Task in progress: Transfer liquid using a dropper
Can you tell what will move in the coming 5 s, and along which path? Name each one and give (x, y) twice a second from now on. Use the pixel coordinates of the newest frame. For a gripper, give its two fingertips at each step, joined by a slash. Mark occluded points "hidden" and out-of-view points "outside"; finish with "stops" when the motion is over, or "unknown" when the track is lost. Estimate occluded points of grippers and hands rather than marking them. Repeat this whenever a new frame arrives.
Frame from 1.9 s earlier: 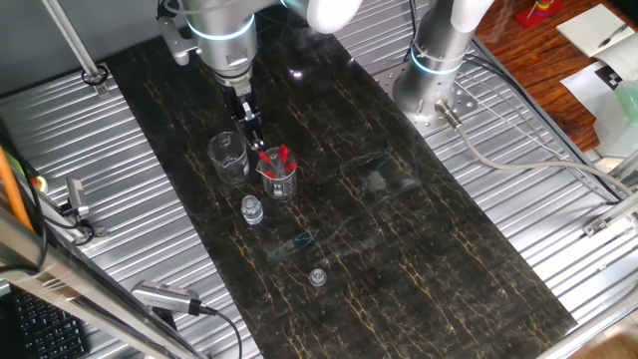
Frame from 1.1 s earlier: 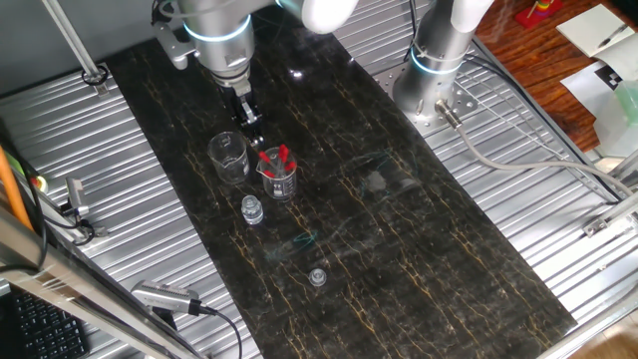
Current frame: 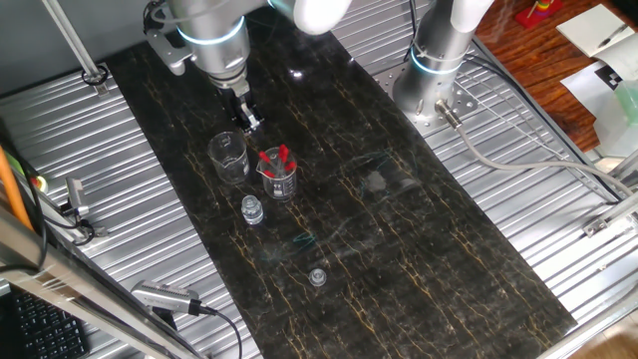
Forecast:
gripper: (246, 133)/(246, 133) (252, 135)/(252, 135) (251, 145)/(251, 145) (250, 145)/(250, 145) (251, 145)/(251, 145) (268, 147)/(267, 146) (293, 154)/(281, 147) (296, 157)/(282, 149) stops

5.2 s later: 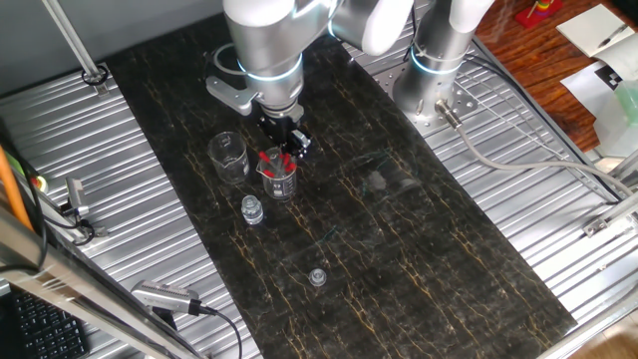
glass dropper with red bulb: (280, 170) (280, 170) (281, 170) (281, 169) (279, 164) (278, 154) (276, 147) (267, 158) (255, 172) (253, 180) (254, 185)
gripper: (292, 158)/(285, 154) (292, 159)/(285, 155) (292, 160)/(286, 155) (289, 158)/(288, 158) (283, 150)/(283, 150) (279, 138)/(279, 137) (283, 130)/(282, 130) (272, 138)/(272, 138) (259, 154)/(258, 153) (258, 162)/(258, 162) (258, 167)/(257, 166)

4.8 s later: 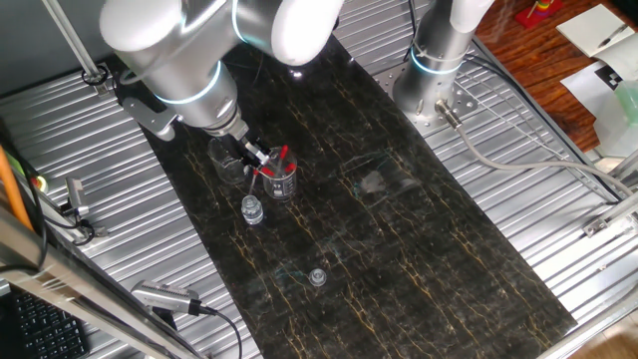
glass dropper with red bulb: (253, 183) (254, 188) (255, 194) (255, 198) stops
gripper: (257, 165)/(257, 165) (258, 171)/(257, 171) (259, 177)/(258, 177) (260, 182)/(259, 182) (260, 185)/(260, 185) (260, 186)/(259, 185) (258, 187)/(258, 187) (258, 187)/(257, 187) (263, 191)/(251, 183) (265, 195)/(252, 186) (263, 195)/(254, 188)

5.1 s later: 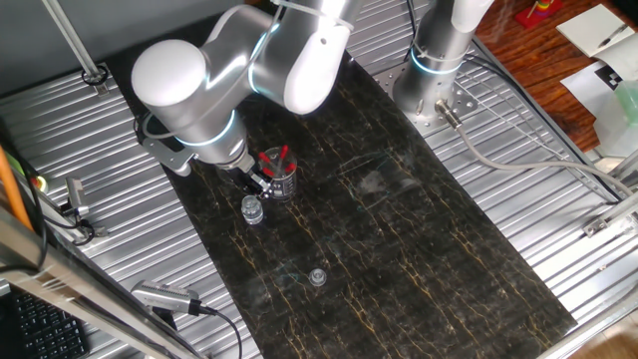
glass dropper with red bulb: (256, 200) (258, 203) (256, 203) (254, 202) (252, 198) (251, 195) (250, 192) (249, 180) (245, 160) (240, 152) (235, 143)
gripper: (263, 195)/(254, 189) (261, 193)/(257, 190) (259, 192)/(256, 190) (257, 192)/(255, 190) (254, 187)/(252, 185) (254, 182)/(251, 181) (253, 179)/(250, 177) (252, 171)/(250, 170) (247, 145)/(245, 143) (237, 119)/(234, 118) (235, 122)/(232, 120)

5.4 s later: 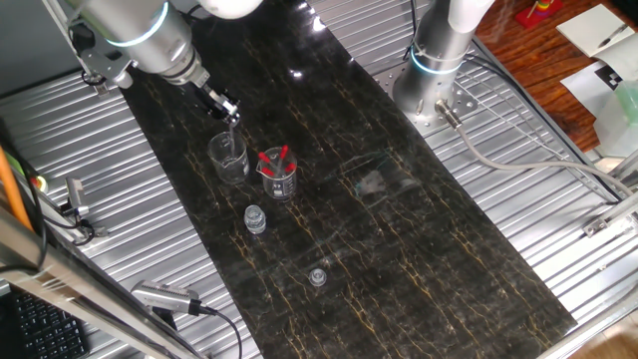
glass dropper with red bulb: (231, 137) (232, 138) (231, 139) (229, 135) (229, 138) (228, 141) (229, 147) (230, 152) stops
gripper: (233, 122)/(230, 121) (233, 122)/(230, 121) (232, 122)/(230, 120) (230, 118)/(228, 116) (227, 119)/(225, 118) (228, 125)/(226, 123) (231, 132)/(228, 130) (232, 137)/(230, 136) (233, 142)/(231, 141) stops

